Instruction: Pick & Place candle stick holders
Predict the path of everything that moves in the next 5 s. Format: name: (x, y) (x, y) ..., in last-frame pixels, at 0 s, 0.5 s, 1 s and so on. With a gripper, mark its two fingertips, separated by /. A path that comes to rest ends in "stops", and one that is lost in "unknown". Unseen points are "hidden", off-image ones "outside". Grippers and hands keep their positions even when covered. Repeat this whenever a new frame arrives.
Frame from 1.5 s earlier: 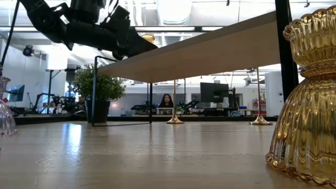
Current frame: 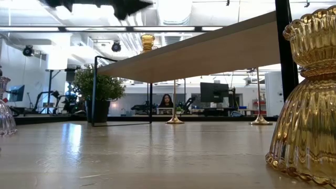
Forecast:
pink glass candle holder: (2, 106) (2, 106) (2, 106) (2, 106) (2, 106) (3, 106) (4, 102) (13, 76) (56, 33) (99, 34) (113, 45)
robot's left gripper: outside outside (53, 34)/(48, 25) (20, 70)/(17, 65) (12, 85)/(10, 78) (4, 100)/(0, 94) (9, 107)/(8, 106) (19, 67)/(17, 65) (62, 28)/(61, 26) (105, 29)/(104, 28) (116, 43)/(116, 42)

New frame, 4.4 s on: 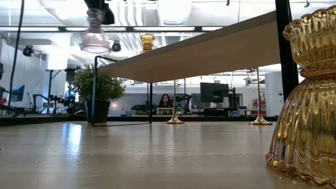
pink glass candle holder: (96, 32) (113, 45) (115, 48) (118, 50) stops
robot's left gripper: (98, 27)/(98, 26) (115, 40)/(115, 39) (118, 46)/(118, 46) (121, 47)/(121, 46) (121, 48)/(121, 46) (124, 49)/(123, 47) (124, 50)/(123, 46) (126, 41)/(125, 35) (129, 10)/(128, 3) outside (101, 10)/(101, 3)
robot's right gripper: outside outside outside outside outside outside outside outside outside outside (256, 28)/(257, 29)

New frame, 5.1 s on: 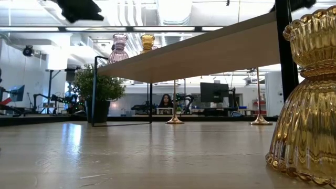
slim gold candlestick: (259, 89) (259, 89) (259, 89) (259, 89) (259, 89) (259, 89) (259, 89) (259, 89) (258, 89) (254, 69) (236, 25)
robot's left gripper: (100, 14)/(100, 7) (97, 26)/(98, 21) (93, 23)/(94, 17) stops
robot's right gripper: (257, 34)/(258, 34) (258, 53)/(261, 54) (258, 73)/(262, 74) (261, 71)/(265, 72) (260, 63)/(264, 64) (256, 57)/(258, 59) (250, 69)/(253, 70) (244, 80)/(247, 81) (242, 80)/(244, 81) (240, 62)/(240, 62) (224, 14)/(224, 14)

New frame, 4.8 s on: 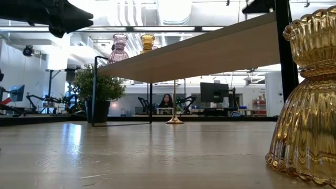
slim gold candlestick: (247, 29) (213, 17) (201, 20) (189, 24) (176, 27) (175, 30) stops
robot's right gripper: (235, 22)/(235, 22) (202, 3)/(202, 3) outside (173, 8)/(173, 8) (168, 19)/(168, 19) (167, 22)/(167, 22) (167, 25)/(167, 25) (167, 22)/(167, 24) (168, 18)/(168, 24) (189, 20)/(189, 26) (202, 50)/(203, 52)

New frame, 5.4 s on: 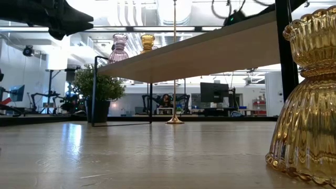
slim gold candlestick: (175, 90) (175, 90) (175, 90) (175, 90) (175, 90) (175, 90) (171, 90) (183, 82) (210, 50) (227, 24) (232, 5)
robot's right gripper: (193, 68)/(194, 70) (180, 78)/(181, 81) (172, 77)/(173, 79) (169, 72)/(169, 75) (168, 71)/(168, 74) (167, 71)/(168, 73) (165, 76)/(165, 77) (169, 74)/(169, 74) (197, 40)/(197, 40) outside outside

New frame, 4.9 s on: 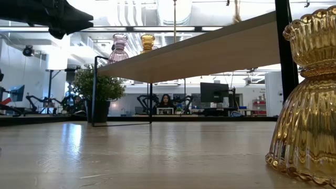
slim gold candlestick: (237, 5) (211, 4) (202, 7) (194, 9) (188, 11) stops
robot's left gripper: (94, 26)/(95, 22) (94, 27)/(95, 22) (94, 27)/(95, 22) (94, 27)/(95, 22) (94, 28)/(95, 23) (94, 28)/(95, 23) (94, 28)/(95, 24) (94, 29)/(95, 24) (94, 28)/(95, 24) (93, 18)/(95, 13) outside
robot's right gripper: outside outside outside outside outside outside outside outside outside/(278, 3) outside outside

